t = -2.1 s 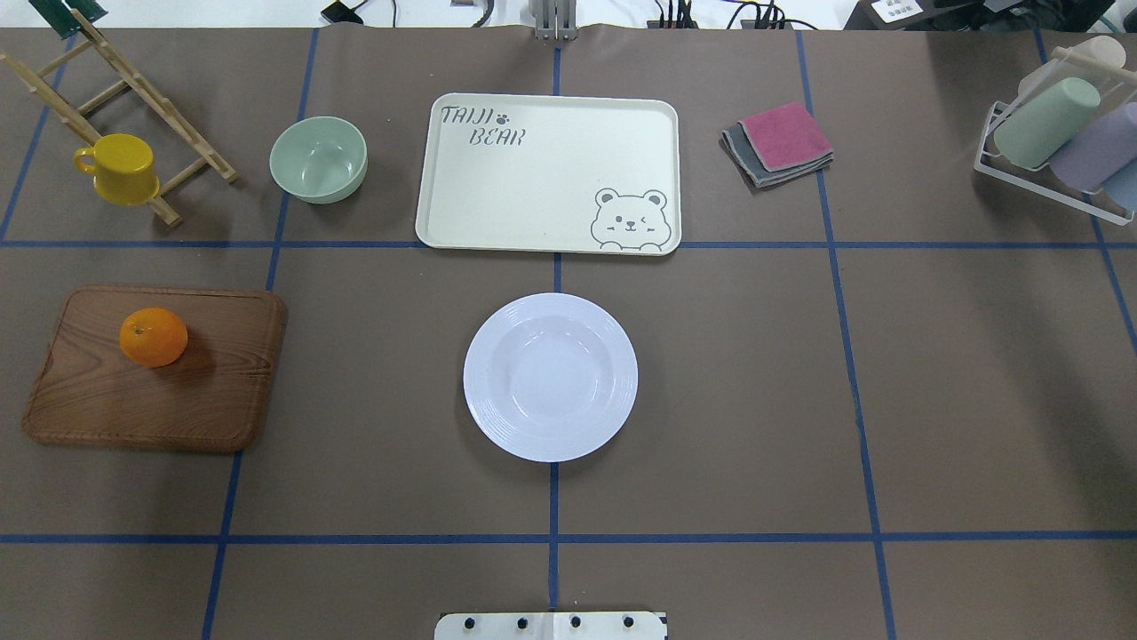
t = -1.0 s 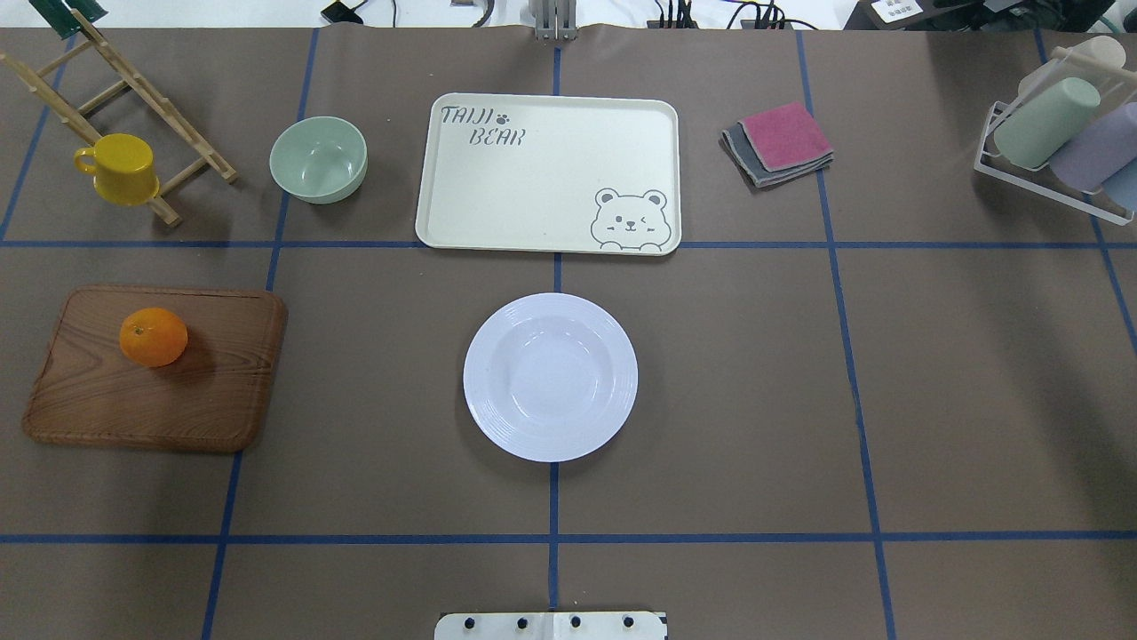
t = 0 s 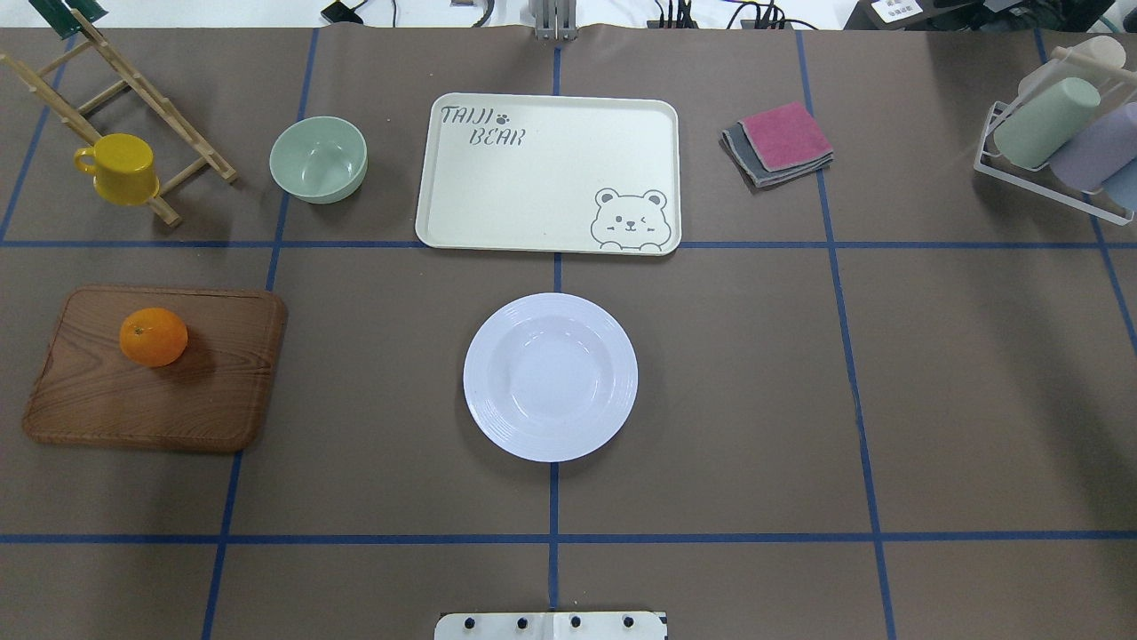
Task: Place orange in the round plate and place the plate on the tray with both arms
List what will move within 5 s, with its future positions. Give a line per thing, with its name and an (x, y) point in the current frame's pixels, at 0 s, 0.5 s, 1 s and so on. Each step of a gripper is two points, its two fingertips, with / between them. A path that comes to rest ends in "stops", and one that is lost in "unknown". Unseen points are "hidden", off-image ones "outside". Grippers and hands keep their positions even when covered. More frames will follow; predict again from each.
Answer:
robot's left gripper: outside outside outside outside outside (5, 282)/(64, 290) (92, 317)/(149, 334) (128, 330)/(183, 349) (142, 338)/(196, 358) (146, 343)/(199, 362) (160, 352)/(202, 368)

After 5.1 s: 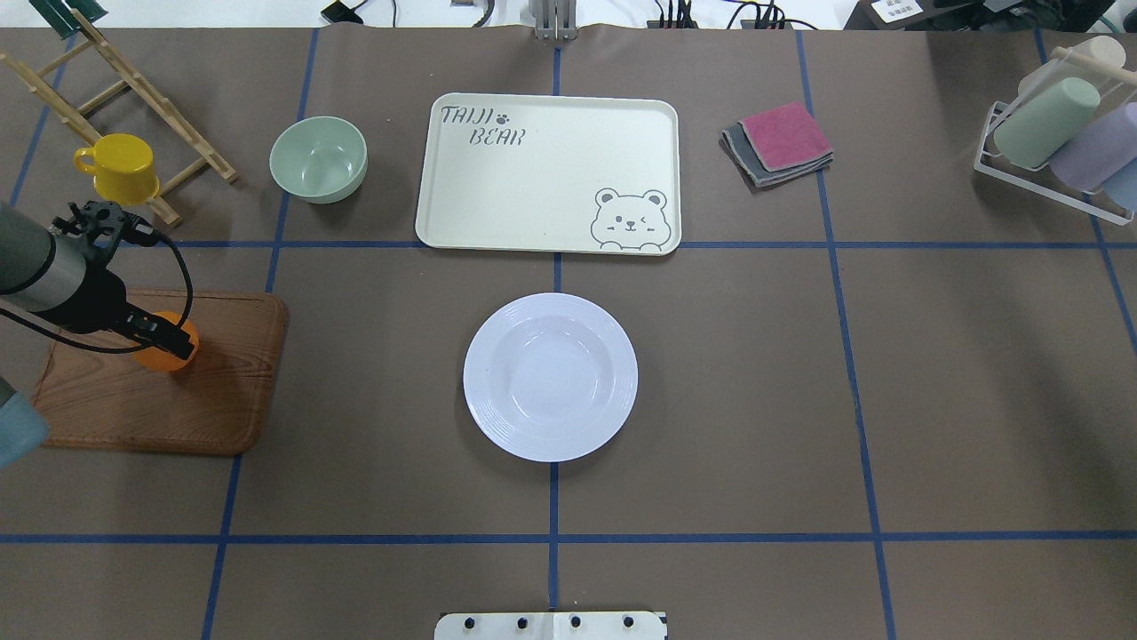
orange: (165, 341) (284, 314) (447, 328) (542, 360) (553, 376) stops
robot's left gripper: (167, 352)/(208, 367) (266, 312)/(314, 315) (440, 351)/(496, 350) (526, 374)/(580, 375) (530, 390)/(582, 392) (533, 386)/(588, 390) (454, 369)/(522, 374) (290, 317)/(359, 335) (120, 254)/(185, 284) (34, 225)/(97, 258) (6, 215)/(69, 250)
robot's right gripper: outside (1106, 240)/outside (1047, 241)/(1098, 212) (1019, 253)/(1065, 221) (1012, 255)/(1058, 223) (974, 250)/(1021, 221) (862, 256)/(914, 241) (712, 274)/(769, 284) (620, 296)/(665, 328) (619, 329)/(649, 369) (625, 350)/(648, 391)

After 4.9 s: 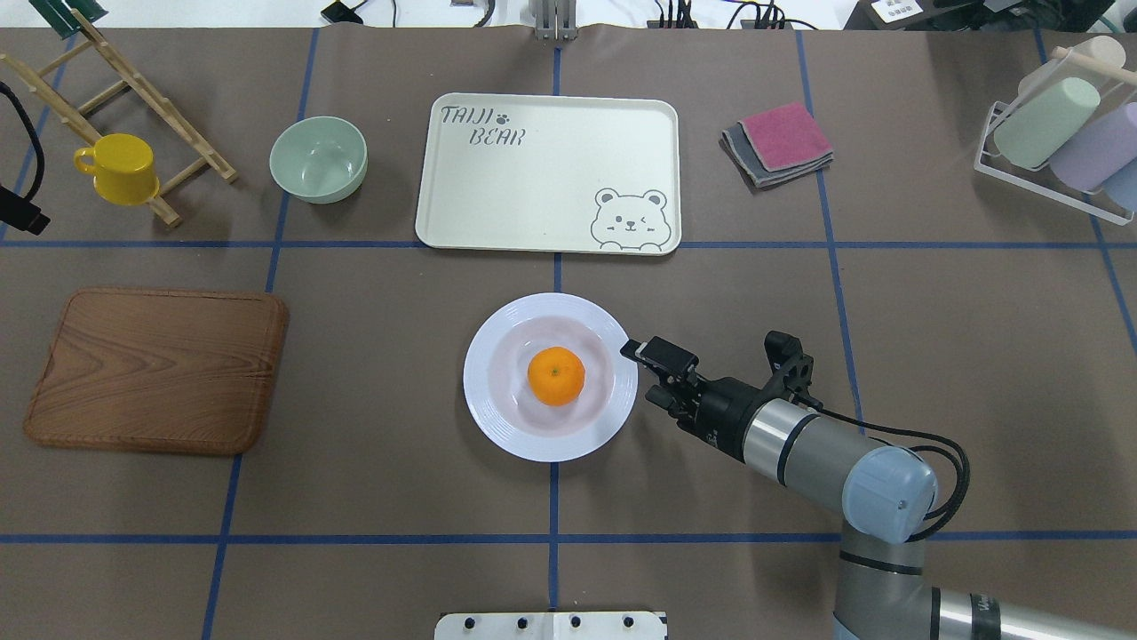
orange: (556, 375) (556, 375) (556, 375) (556, 375) (554, 371) (553, 369) (546, 360) (534, 335) (542, 263) (555, 172) (554, 139)
white round plate: (551, 377) (551, 377) (551, 377) (550, 376) (549, 373) (547, 371) (540, 367) (534, 356) (543, 288) (552, 194) (550, 158)
robot's left gripper: (7, 215)/(70, 250) (5, 215)/(67, 250) (5, 221)/(66, 255) (2, 228)/(64, 261) (0, 230)/(61, 264) outside/(61, 264) outside/(58, 266) outside/(58, 266) outside/(58, 266) outside/(43, 267) outside/(35, 269)
robot's right gripper: (625, 348)/(648, 389) (627, 365)/(647, 404) (630, 377)/(649, 414) (620, 371)/(637, 406) (621, 349)/(634, 379) (615, 348)/(627, 373) (612, 350)/(620, 367) (612, 352)/(613, 354) (618, 289)/(618, 291) (628, 196)/(628, 198) (617, 165)/(617, 167)

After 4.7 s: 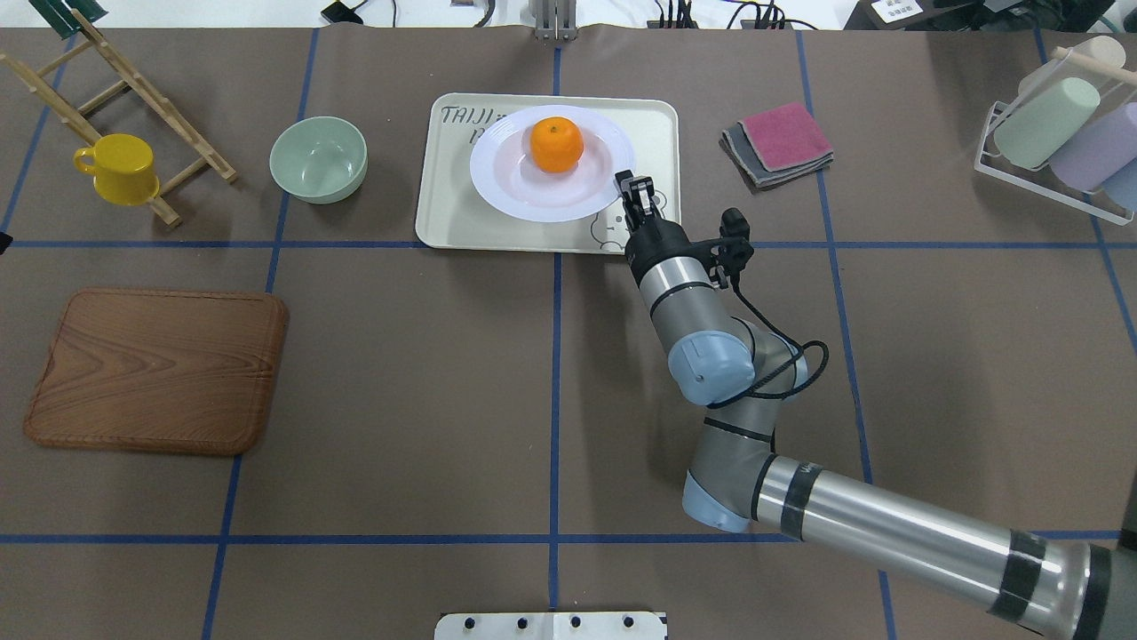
robot's left gripper: outside/(36, 268) outside/(35, 269) outside/(36, 269) outside/(35, 269) outside/(33, 269) outside/(29, 269) outside outside outside outside outside
robot's right gripper: (623, 177)/(624, 179) (614, 165)/(615, 167) (606, 162)/(608, 171) (606, 152)/(617, 201) (641, 203)/(667, 246) (781, 228)/(827, 242) (999, 211)/(1051, 193) outside outside outside outside

